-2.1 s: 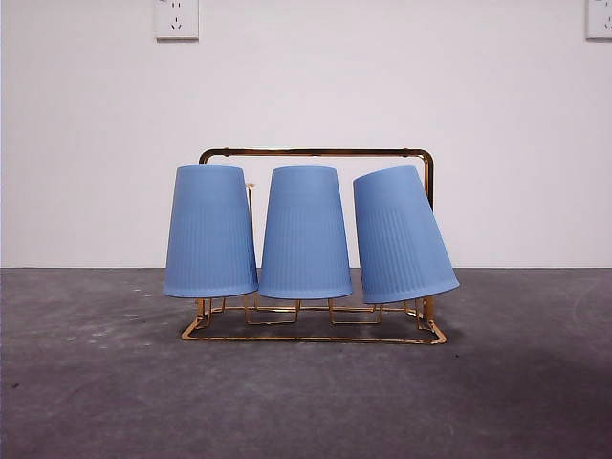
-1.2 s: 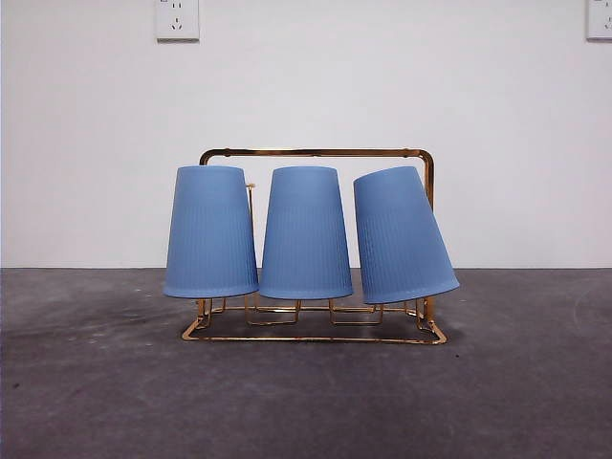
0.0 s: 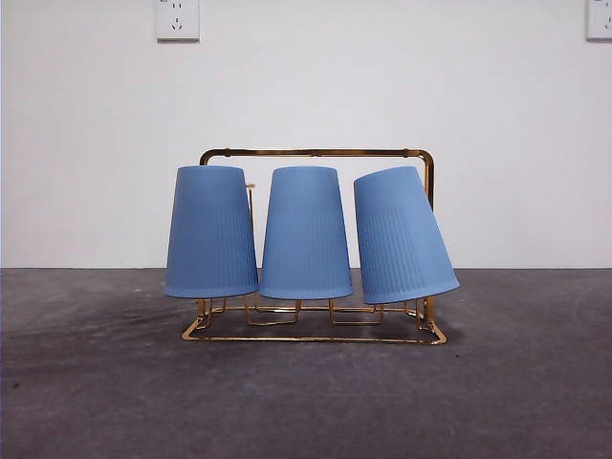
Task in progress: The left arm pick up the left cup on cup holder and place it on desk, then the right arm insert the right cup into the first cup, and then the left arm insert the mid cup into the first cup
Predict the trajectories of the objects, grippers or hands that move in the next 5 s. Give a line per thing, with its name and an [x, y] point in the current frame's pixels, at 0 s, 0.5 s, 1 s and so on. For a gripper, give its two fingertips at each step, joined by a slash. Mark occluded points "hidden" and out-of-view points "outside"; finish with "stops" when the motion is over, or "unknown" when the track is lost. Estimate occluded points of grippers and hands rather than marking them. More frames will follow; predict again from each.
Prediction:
blue ribbed cup: [401, 237] [401, 237] [401, 237] [401, 237] [401, 237] [401, 237] [400, 233] [404, 167] [418, 54] [436, 9] [388, 70]
right gripper: outside outside [431, 1]/[494, 9] [361, 60]/[433, 109] [344, 177]/[422, 189] [356, 196]/[419, 200] [358, 196]/[417, 195] [368, 128]/[429, 129] [390, 2]/[453, 15] outside outside

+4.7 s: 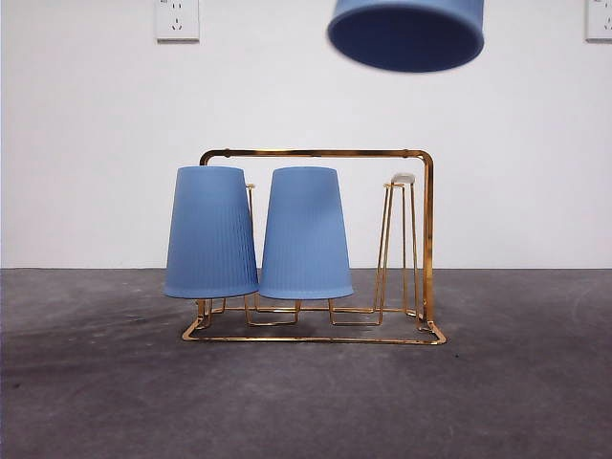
blue ribbed cup: [411, 0] [373, 114] [345, 240] [340, 317] [354, 340] stops
left gripper: outside outside outside outside outside outside [126, 70]/[179, 4] [167, 151]/[234, 111] [182, 186]/[251, 158] [184, 190]/[247, 172] [185, 188]/[243, 178]
right gripper: outside [309, 59]/[419, 99] [296, 144]/[403, 170] [286, 226]/[390, 235] [290, 249]/[398, 244] outside outside outside outside outside outside

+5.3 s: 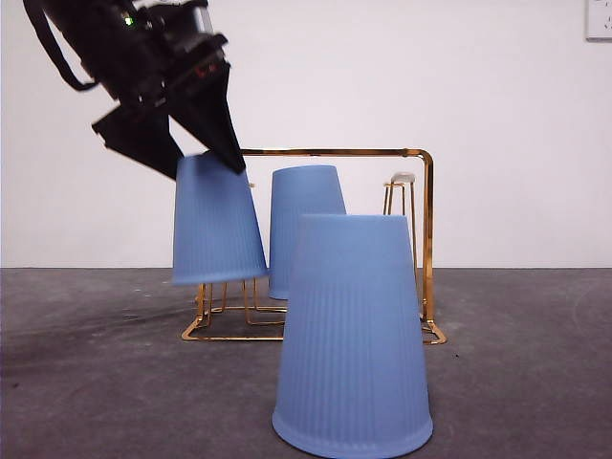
blue ribbed cup: [216, 221] [208, 155] [187, 60] [184, 10] [267, 23] [335, 84] [360, 168] [362, 248] [362, 289] [358, 300] [358, 300]
left gripper: [184, 182]/[242, 171] [171, 116]/[231, 103] [149, 36]/[210, 11] outside outside [276, 31]/[375, 11] [308, 106]/[406, 78] [319, 172]/[415, 162] [322, 194]/[421, 177] [320, 180]/[432, 136] outside

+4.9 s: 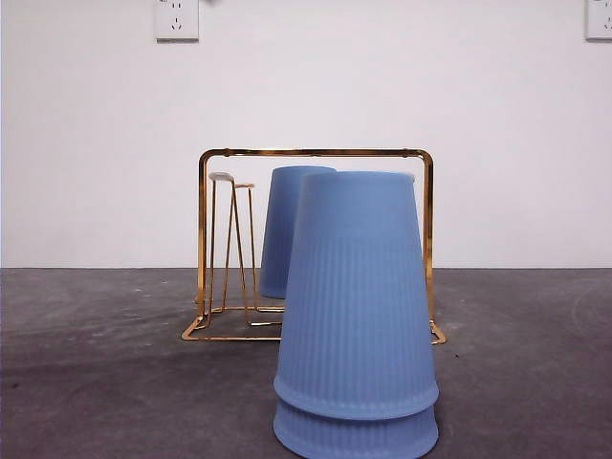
blue ribbed cup: [305, 235] [305, 235] [305, 235] [305, 235] [305, 227] [303, 195] [295, 126] [364, 22] [367, 4] [371, 58] [369, 131]
right gripper: outside outside [237, 82]/[332, 100] [245, 161]/[330, 168] [261, 176]/[332, 176] [270, 147]/[332, 150] [266, 75]/[328, 82] outside outside outside [327, 73]/[417, 75]

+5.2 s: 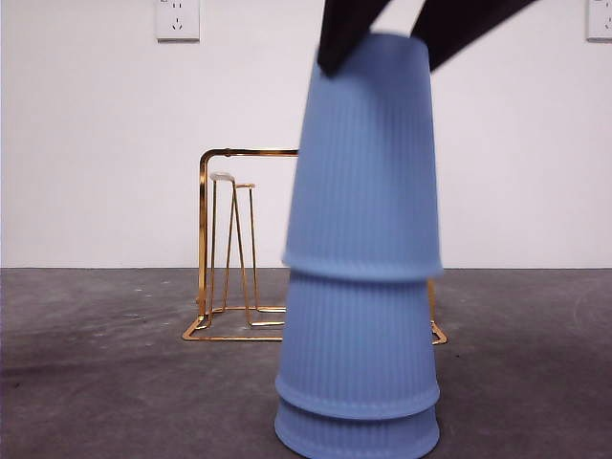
blue ribbed cup: [367, 163] [370, 254] stops
right gripper: [327, 73]/[417, 75] [322, 113]/[409, 127] outside outside outside outside outside outside outside outside outside

